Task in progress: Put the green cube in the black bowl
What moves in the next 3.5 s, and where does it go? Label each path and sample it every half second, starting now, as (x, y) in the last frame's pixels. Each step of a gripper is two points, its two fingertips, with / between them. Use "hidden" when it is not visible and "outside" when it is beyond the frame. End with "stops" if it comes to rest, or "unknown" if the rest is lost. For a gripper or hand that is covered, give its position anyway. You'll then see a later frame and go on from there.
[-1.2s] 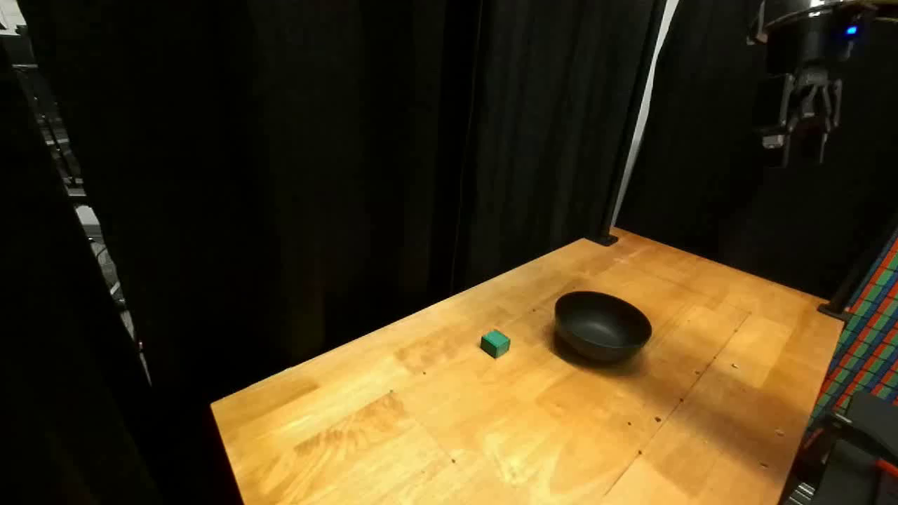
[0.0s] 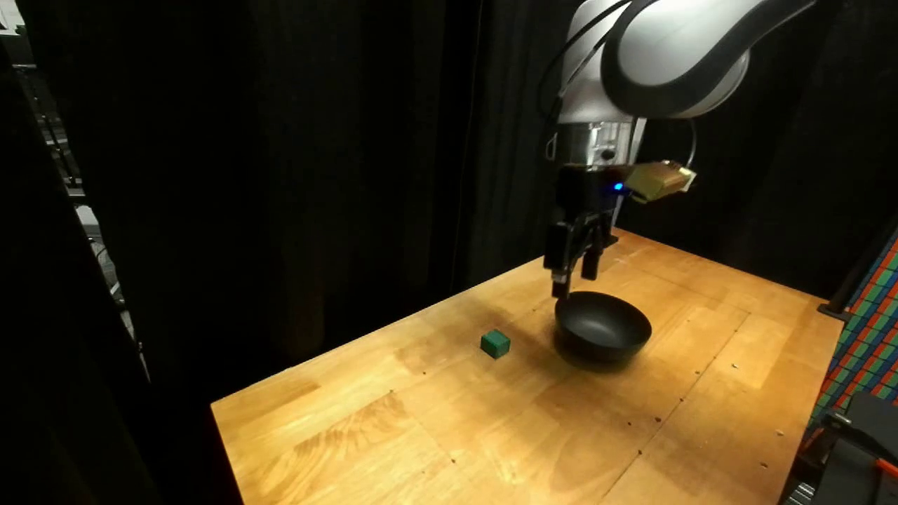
green cube: (495, 344) (495, 344) (495, 344) (495, 344) (498, 328) (518, 298) (597, 301) (604, 338)
gripper: (590, 277)/(565, 295) (528, 322)/(499, 348) (530, 317)/(500, 341) (524, 334)/(498, 355) (512, 339)/(498, 350) (539, 291)/(524, 302) (617, 255)/(596, 272) (639, 219)/(604, 237)

